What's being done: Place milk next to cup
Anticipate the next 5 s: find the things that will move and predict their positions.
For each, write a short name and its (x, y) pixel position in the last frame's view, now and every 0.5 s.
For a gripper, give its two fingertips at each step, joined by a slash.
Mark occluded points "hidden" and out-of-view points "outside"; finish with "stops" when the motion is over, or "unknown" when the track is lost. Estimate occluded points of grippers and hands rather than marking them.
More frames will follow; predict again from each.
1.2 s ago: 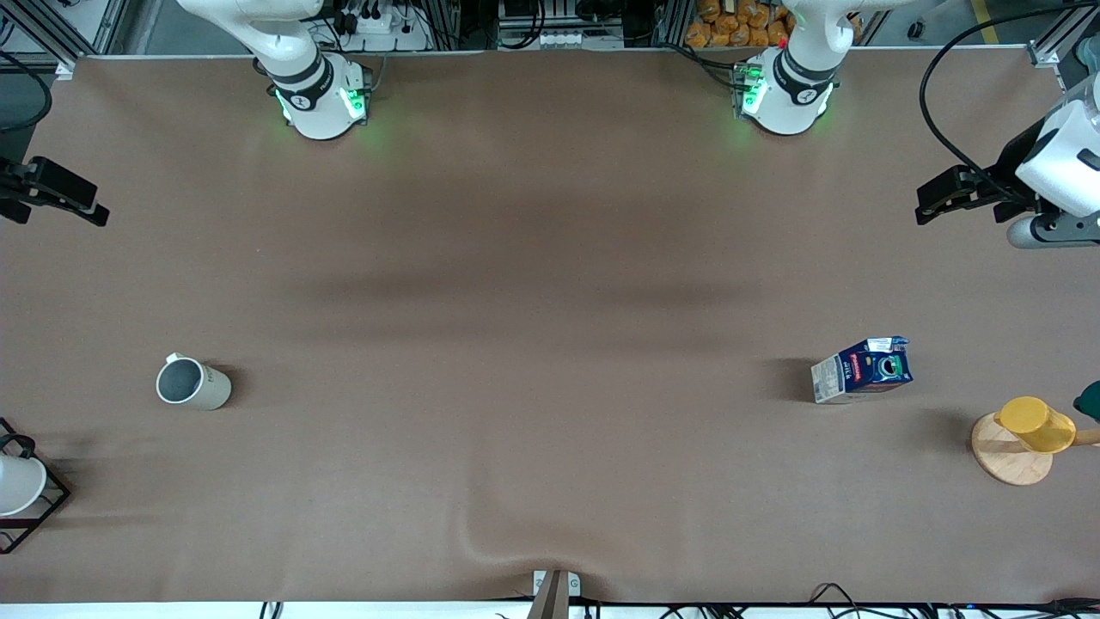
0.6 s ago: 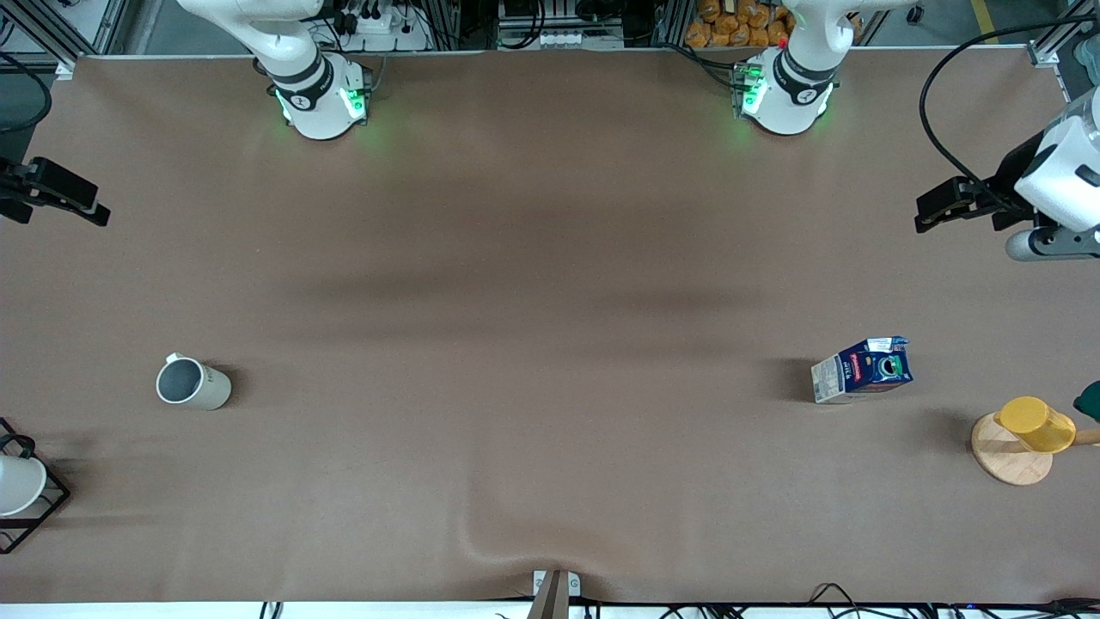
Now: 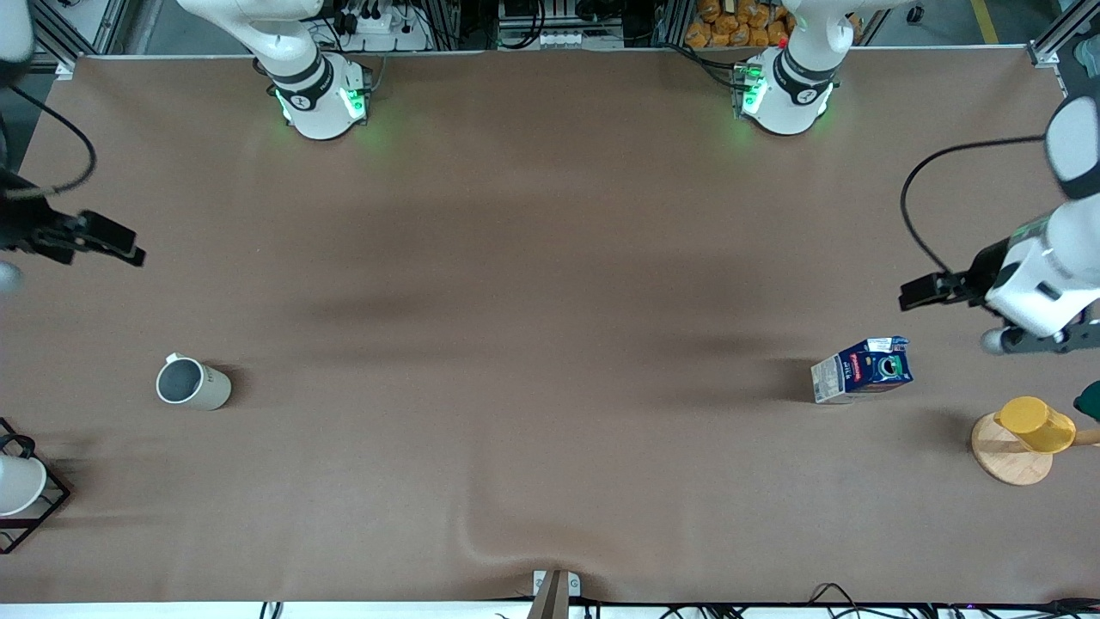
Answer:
light grey cup: (192, 382) (192, 382) (192, 382) (192, 385) (205, 390) (272, 391) (378, 393) (483, 394) (550, 394) stops
blue and white milk carton: (861, 370) (861, 370) (861, 370) (861, 370) (861, 371) (858, 371) (854, 365) (850, 359) (826, 349) (773, 332) (727, 315)
robot's left gripper: (904, 306)/(966, 302) (873, 360)/(929, 356) (859, 372)/(912, 368) (854, 371)/(906, 368) (860, 370)/(893, 368) (868, 373)/(895, 371) (879, 369)/(909, 368) (871, 364)/(901, 363) (828, 342)/(858, 341) (775, 326)/(806, 323) (738, 311)/(768, 306)
robot's right gripper: (78, 259)/(142, 261) (131, 321)/(187, 326) (165, 367)/(214, 368) (191, 385)/(216, 385) (207, 392)/(209, 392) (278, 388)/(280, 388) (446, 386)/(448, 386) (535, 391)/(537, 391) (562, 384)/(564, 384) (551, 382)/(578, 381) (456, 382)/(512, 381)

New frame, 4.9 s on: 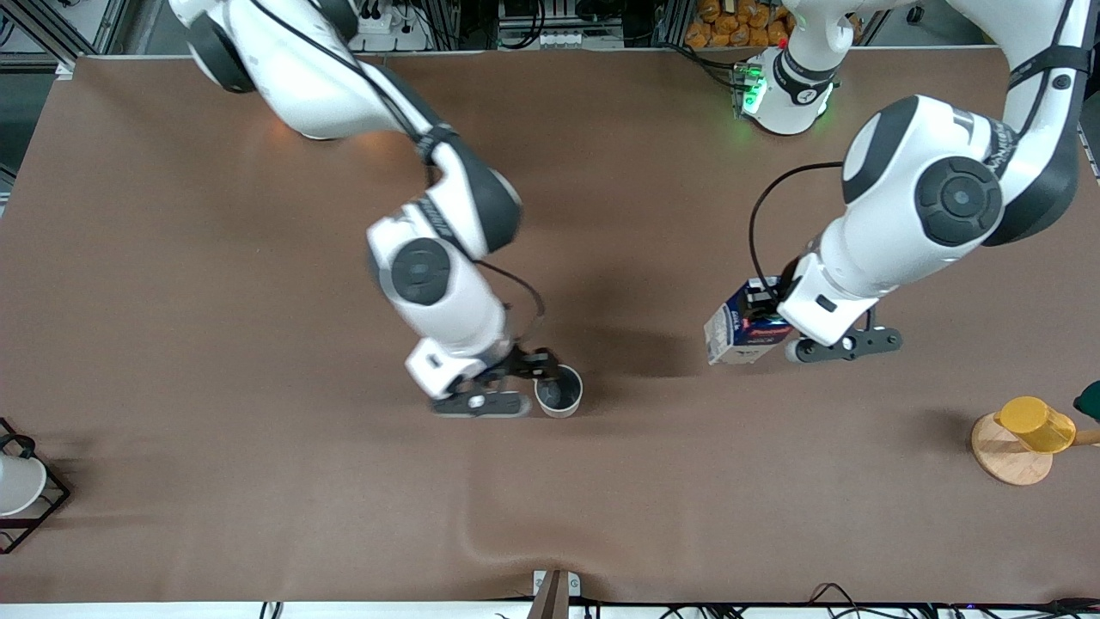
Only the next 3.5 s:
blue and white milk carton: (748, 322) (660, 301) (583, 311) (564, 322) (557, 329) stops
robot's left gripper: (750, 316)/(781, 312) (647, 286)/(676, 281) (582, 303)/(609, 300) (555, 311)/(581, 308) (551, 319)/(577, 317) (535, 320)/(585, 316) (567, 309)/(625, 302) (750, 340)/(808, 317)
robot's right gripper: (495, 380)/(548, 380) (330, 381)/(387, 384) (216, 321)/(275, 328) (154, 286)/(215, 293) (98, 266)/(162, 268) (103, 255)/(165, 256) stops

